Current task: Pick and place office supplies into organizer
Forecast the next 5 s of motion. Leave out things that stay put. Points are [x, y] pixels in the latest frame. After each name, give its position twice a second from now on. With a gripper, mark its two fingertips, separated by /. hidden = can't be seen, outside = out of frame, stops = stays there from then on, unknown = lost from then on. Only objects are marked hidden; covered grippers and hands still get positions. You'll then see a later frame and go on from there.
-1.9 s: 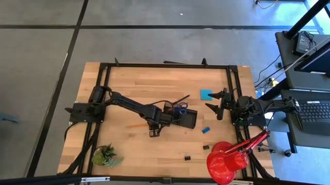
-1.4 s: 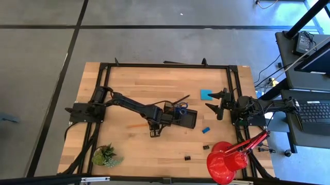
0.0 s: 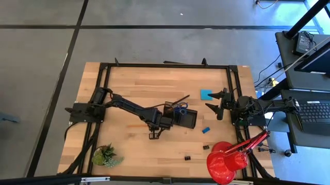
orange pencil: [139, 125] [139, 125] [140, 125] hidden [168, 108] [176, 106] hidden hidden hidden hidden [174, 106]
robot's left gripper: [154, 124]/[154, 125] [154, 125]/[154, 126] [156, 123]/[156, 123] [170, 110]/[170, 110] [180, 101]/[180, 102] [187, 102]/[187, 102] [185, 104]/[185, 104] [182, 103]/[182, 104] [180, 103]/[181, 105] [179, 102]/[179, 106] [169, 101]/[169, 105]

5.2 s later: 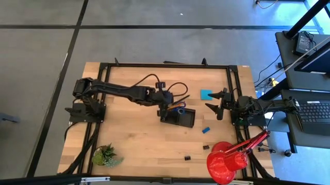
orange pencil: [174, 106] [174, 106] [174, 108] [175, 111] [176, 113] stops
robot's left gripper: [169, 96]/[169, 99] [167, 94]/[167, 96] [163, 98]/[163, 99] [162, 103]/[162, 105] [157, 95]/[158, 97] [156, 84]/[156, 86] [149, 87]/[150, 89] [145, 88]/[146, 90] stops
robot's right gripper: [205, 104]/[208, 95] [205, 104]/[208, 95] [205, 104]/[208, 95] [205, 104]/[208, 95] [205, 104]/[208, 95] [205, 104]/[208, 95] [205, 104]/[208, 95] [205, 104]/[208, 95] [206, 102]/[208, 93] [202, 106]/[204, 96] [206, 122]/[206, 111]

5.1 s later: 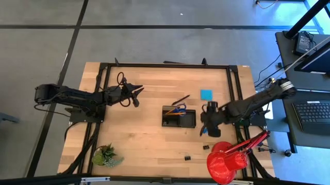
blue eraser: [206, 130] hidden hidden hidden hidden hidden hidden hidden [176, 127] [171, 124] [170, 123]
robot's right gripper: [206, 126]/[206, 115] [208, 135]/[205, 125] [209, 138]/[206, 128] [207, 135]/[205, 129] [206, 133]/[205, 129] [202, 131]/[202, 129] [200, 134]/[200, 132] [191, 136]/[190, 134] [174, 128]/[173, 126] [171, 123]/[171, 121] [171, 123]/[171, 121]

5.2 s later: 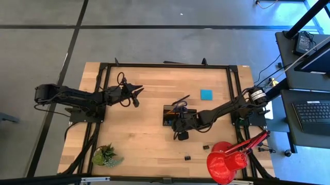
black binder clip: [187, 158] [187, 158] [187, 158] [187, 158] [187, 158] [187, 158] [187, 158] [187, 158] [187, 159] [186, 158] [179, 144]
robot's right gripper: [171, 124]/[171, 120] [172, 125]/[171, 119] [180, 139]/[179, 134] [188, 154]/[187, 149] [187, 156]/[186, 151] [188, 159]/[188, 154] [187, 158]/[187, 153] [188, 160]/[187, 156] [187, 158]/[187, 157] [187, 159]/[187, 159] [180, 144]/[180, 144]

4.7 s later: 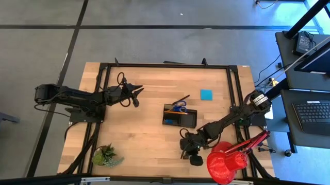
black binder clip: [186, 157] [179, 144] hidden hidden hidden [175, 121] stops
red desk lamp: [232, 159] [232, 159] [232, 159] [232, 159] [232, 159] [233, 160] [237, 163] stops
robot's right gripper: [186, 156]/[186, 156] [177, 132]/[177, 132] [175, 121]/[175, 121] [175, 123]/[175, 123] [175, 124]/[176, 122] [180, 130]/[180, 124] [196, 150]/[196, 143] [208, 151]/[208, 145] stops

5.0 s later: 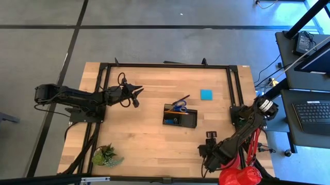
black binder clip: hidden hidden hidden hidden [187, 129] [173, 124] [172, 122] [171, 121] [172, 121] stops
robot's right gripper: [208, 151]/[207, 144] [208, 150]/[207, 146] [208, 147]/[208, 147] [203, 137]/[203, 136] [189, 129]/[189, 129] [176, 124]/[176, 124] [174, 121]/[174, 121] [173, 120]/[173, 120] [174, 120]/[174, 120] [175, 122]/[175, 122] [176, 120]/[176, 120]

